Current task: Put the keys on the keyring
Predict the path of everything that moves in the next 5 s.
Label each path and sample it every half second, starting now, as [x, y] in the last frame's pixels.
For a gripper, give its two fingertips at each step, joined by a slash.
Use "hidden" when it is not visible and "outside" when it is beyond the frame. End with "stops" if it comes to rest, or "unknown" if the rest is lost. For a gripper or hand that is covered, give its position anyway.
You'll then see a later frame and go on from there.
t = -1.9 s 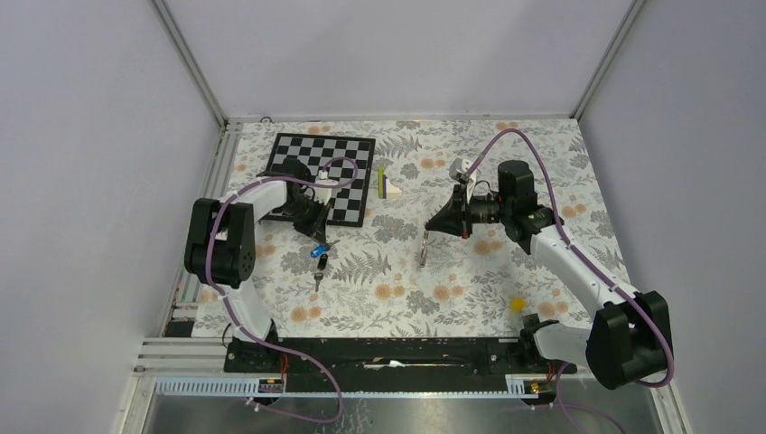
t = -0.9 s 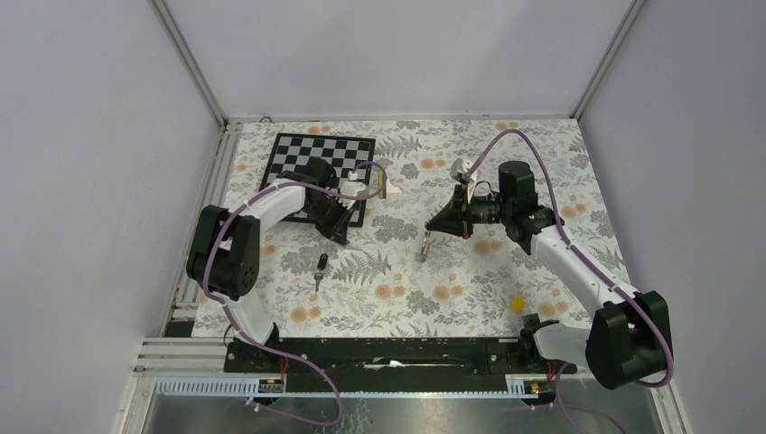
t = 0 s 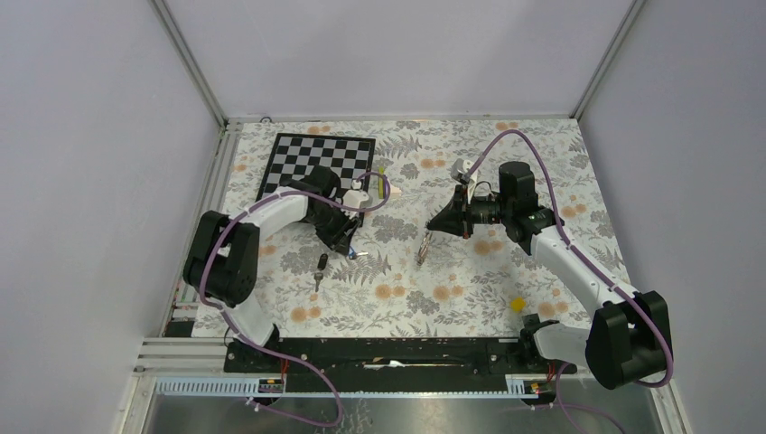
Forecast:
key with black tag: [320, 271] [320, 271] [320, 272] [321, 273] [322, 273] [327, 272] [338, 273] [342, 280] [341, 282] stops
robot's left gripper: [341, 247]/[347, 254] [325, 254]/[334, 263] [310, 268]/[321, 277] [318, 273]/[323, 278] [323, 270]/[325, 271] [328, 268]/[329, 268] [343, 273]/[343, 273] [342, 277]/[344, 281] [341, 276]/[345, 285] [343, 281]/[345, 285] [344, 284]/[344, 284]

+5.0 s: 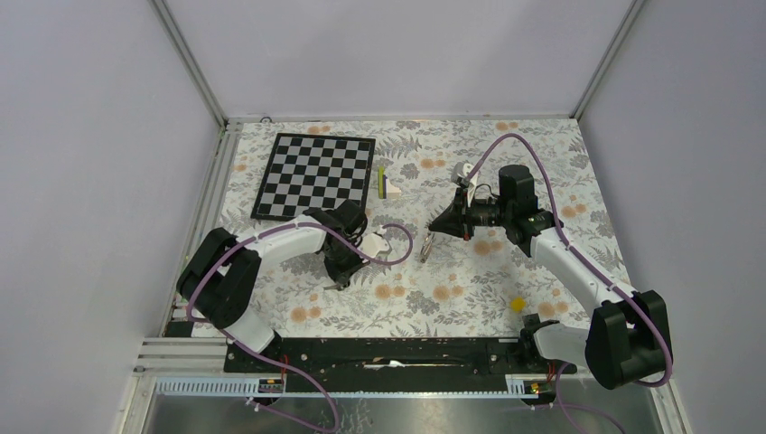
key with black tag: [336, 285] [339, 276] [333, 269] [338, 279] [341, 284] [341, 284] [341, 284] [340, 283] [340, 283] [339, 282] hidden
robot's left gripper: [344, 284]/[344, 284] [344, 276]/[344, 276] [346, 266]/[346, 266] [350, 275]/[350, 275] [350, 277]/[351, 280] [349, 278]/[351, 284] [350, 279]/[351, 282] [351, 277]/[352, 281] [352, 278]/[353, 280] [353, 278]/[353, 278] [365, 255]/[365, 255]

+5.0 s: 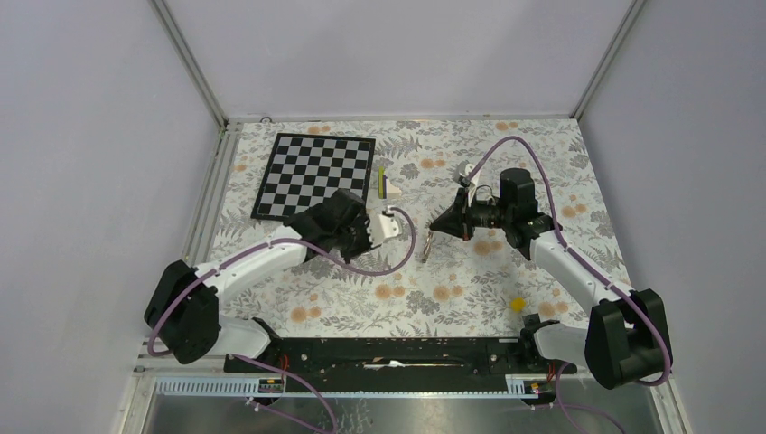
robot's left gripper: [367, 250]/[367, 251] [379, 232]/[379, 232] [388, 231]/[388, 232] [375, 270]/[375, 270] [381, 279]/[381, 279] [388, 261]/[388, 262] [417, 218]/[417, 218] stops

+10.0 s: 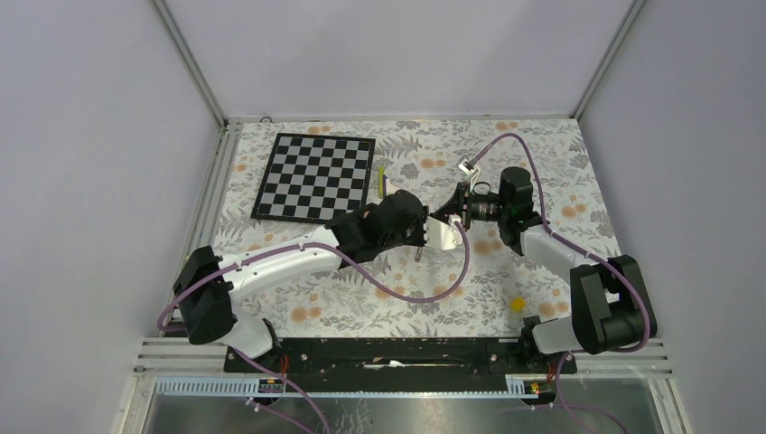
large metal keyring: [421, 242] [420, 240] hidden hidden hidden [406, 254] stops
robot's left gripper: [418, 218]/[418, 218] [410, 222]/[410, 222] [400, 227]/[400, 228] [414, 221]/[414, 221] [381, 267]/[381, 268] [371, 264]/[370, 292] [346, 231]/[358, 261] [331, 218]/[350, 240] stops
robot's right gripper: [424, 222]/[424, 222] [424, 232]/[426, 227] [432, 231]/[437, 222] [453, 212]/[463, 204] [455, 212]/[466, 204] [456, 213]/[469, 205] [435, 238]/[446, 227] [431, 258]/[437, 249] [426, 260]/[431, 251] stops

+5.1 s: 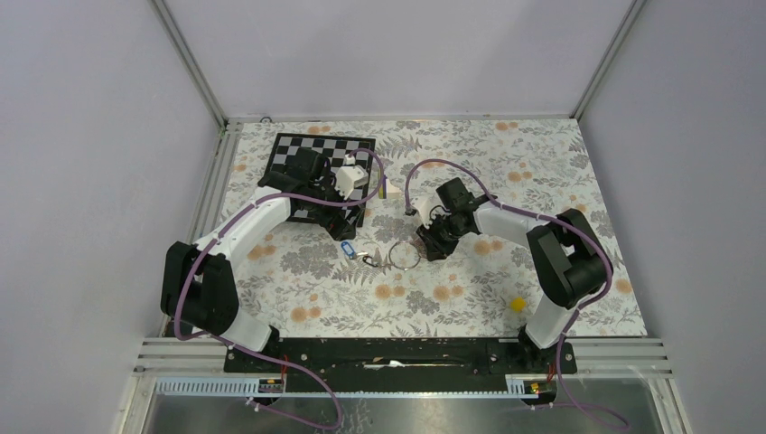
key with black tag: [372, 260] [373, 259] [374, 259] [376, 258] [378, 257] [378, 257] [378, 257] [378, 257] [378, 257] [379, 257] [394, 267]
robot's left gripper: [336, 214]/[355, 236] [336, 214]/[355, 236] [336, 212]/[354, 234] [341, 203]/[360, 225] [341, 203]/[360, 225] [341, 205]/[359, 226] [340, 204]/[359, 226] [340, 204]/[359, 226] [340, 205]/[358, 227] [346, 204]/[362, 228] [369, 205]/[375, 227]

